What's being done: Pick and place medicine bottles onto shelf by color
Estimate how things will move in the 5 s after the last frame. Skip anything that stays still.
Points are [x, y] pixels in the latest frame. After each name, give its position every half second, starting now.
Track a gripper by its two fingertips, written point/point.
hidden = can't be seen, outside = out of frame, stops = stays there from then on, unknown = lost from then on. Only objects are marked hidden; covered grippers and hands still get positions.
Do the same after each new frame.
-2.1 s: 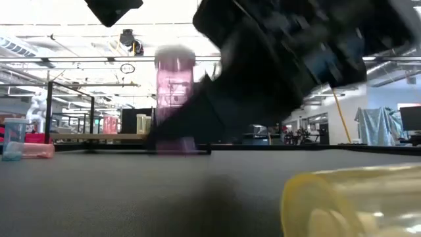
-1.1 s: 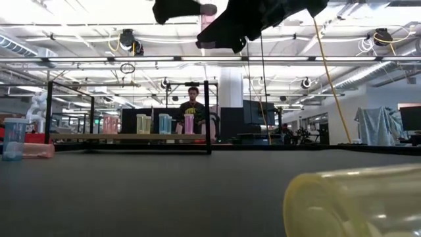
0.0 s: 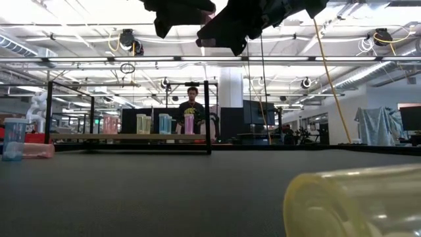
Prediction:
purple-pink pill bottle: [208, 26] [208, 26] [209, 26] [208, 26] [208, 29] [206, 44] [204, 61] [199, 82] [193, 103] [190, 120] [190, 121]
left gripper: [216, 9]/[209, 21] [216, 6]/[207, 17] [216, 3]/[205, 13] [215, 2]/[205, 14] [214, 7]/[206, 17] [211, 30]/[209, 31] [207, 53]/[211, 47] [205, 75]/[207, 70] [203, 97]/[202, 93] [200, 113]/[196, 111] [192, 105]/[185, 105]
right gripper: [196, 43]/[198, 35] [196, 44]/[198, 35] [197, 45]/[199, 36] [196, 44]/[198, 35] [200, 46]/[202, 37] [220, 58]/[221, 48] [240, 68]/[239, 58] [256, 75]/[254, 66] [273, 82]/[270, 74] [285, 87]/[283, 80] [285, 87]/[284, 77]

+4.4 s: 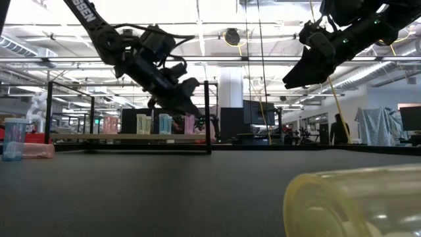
left gripper: [201, 115]/[199, 112] [193, 107]/[188, 106] [185, 98]/[176, 101] [170, 82]/[161, 88] [154, 55]/[149, 51] [141, 57]/[138, 44] [81, 78]/[77, 71] [33, 76]/[24, 70] [11, 78]/[1, 71] [2, 101]/[0, 95] [0, 127]/[0, 120]
right gripper: [285, 88]/[283, 80] [285, 87]/[284, 78] [284, 86]/[284, 75] [278, 85]/[279, 68] [257, 69]/[262, 41] [252, 57]/[262, 12] [173, 73]/[160, 38] [68, 96]/[62, 80] [13, 115]/[21, 109] [18, 131]/[23, 126] [14, 140]/[19, 137]

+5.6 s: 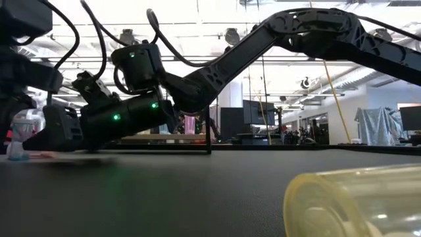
blue pill bottle: [20, 140] [34, 140] [35, 140] [36, 140] hidden [52, 140] [84, 116] [136, 77] [170, 54] [175, 54] [180, 55]
salmon-red pill bottle: [32, 151] [32, 151] [33, 151] [34, 151] hidden [45, 150] stops
left gripper: [3, 147]/[0, 142] [18, 145]/[12, 144] [9, 150]/[6, 146] [26, 160]/[19, 158] [25, 155]/[19, 153] [7, 146]/[6, 141] [28, 119]/[27, 111] [76, 80]/[73, 69] [117, 54]/[112, 45] [150, 46]/[141, 48] [183, 37]/[170, 51]
right gripper: [22, 146]/[25, 143] [24, 149]/[28, 146] [25, 150]/[29, 147] [24, 153]/[29, 149] [27, 156]/[32, 152] [35, 156]/[40, 153] [72, 132]/[74, 128] [127, 92]/[127, 87] [162, 69]/[161, 62] [168, 70]/[167, 63] [174, 72]/[173, 64]

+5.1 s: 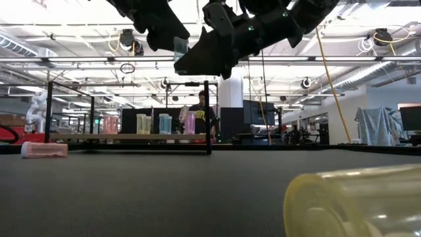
blue pill bottle: [181, 55] [181, 55] [181, 55] [181, 55] [182, 59] [184, 105] [184, 150] [185, 143] [191, 105] [197, 67] [210, 8]
left gripper: [189, 36]/[176, 51] [187, 41]/[176, 52] [188, 37]/[180, 47] [187, 39]/[180, 48] [188, 45]/[180, 53] [186, 55]/[181, 61] [182, 65]/[178, 71] [171, 75]/[163, 79] [164, 67]/[139, 68] [157, 59]/[116, 57] [190, 7]/[179, 1]
right gripper: [176, 72]/[174, 65] [176, 72]/[174, 65] [176, 72]/[174, 65] [176, 72]/[174, 65] [179, 77]/[176, 70] [184, 84]/[181, 77] [189, 99]/[186, 93] [194, 128]/[190, 123] [196, 101]/[194, 96] [198, 74]/[199, 69] [208, 16]/[211, 5]

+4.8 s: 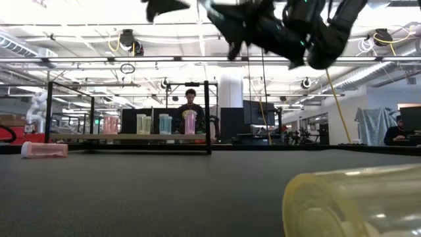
blue pill bottle: [210, 8] hidden hidden hidden hidden [203, 1] [188, 27] [163, 71] [157, 108] [160, 122] [159, 123]
left gripper: [190, 7]/[179, 1] outside outside outside outside outside outside [164, 74]/[166, 71] [164, 101]/[166, 99] [167, 112]/[167, 109] [167, 113]/[167, 110]
right gripper: [208, 16]/[211, 5] outside outside outside outside [197, 27]/[202, 1] [207, 27]/[212, 1] [224, 28]/[229, 2] [233, 31]/[236, 8] [234, 34]/[236, 11] [235, 40]/[236, 16]

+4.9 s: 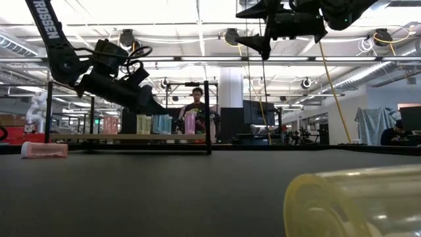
yellow pill bottle: [359, 206] [359, 206] [359, 206] [359, 206] [359, 206] [359, 206] [359, 206] [318, 139] [277, 72] [236, 5] hidden
left gripper: [167, 113]/[167, 110] [168, 113]/[165, 111] [169, 78]/[162, 81] [169, 43]/[160, 52] [160, 38]/[152, 48] [143, 32]/[138, 45] [114, 50]/[111, 43] outside outside outside outside
right gripper: [235, 40]/[236, 16] [235, 40]/[236, 16] [237, 30]/[243, 9] [239, 21]/[250, 3] [251, 53]/[251, 36] [293, 37]/[302, 5] [317, 12]/[329, 0] [287, 14]/[296, 0] [257, 16]/[263, 0] [227, 18]/[230, 0] outside

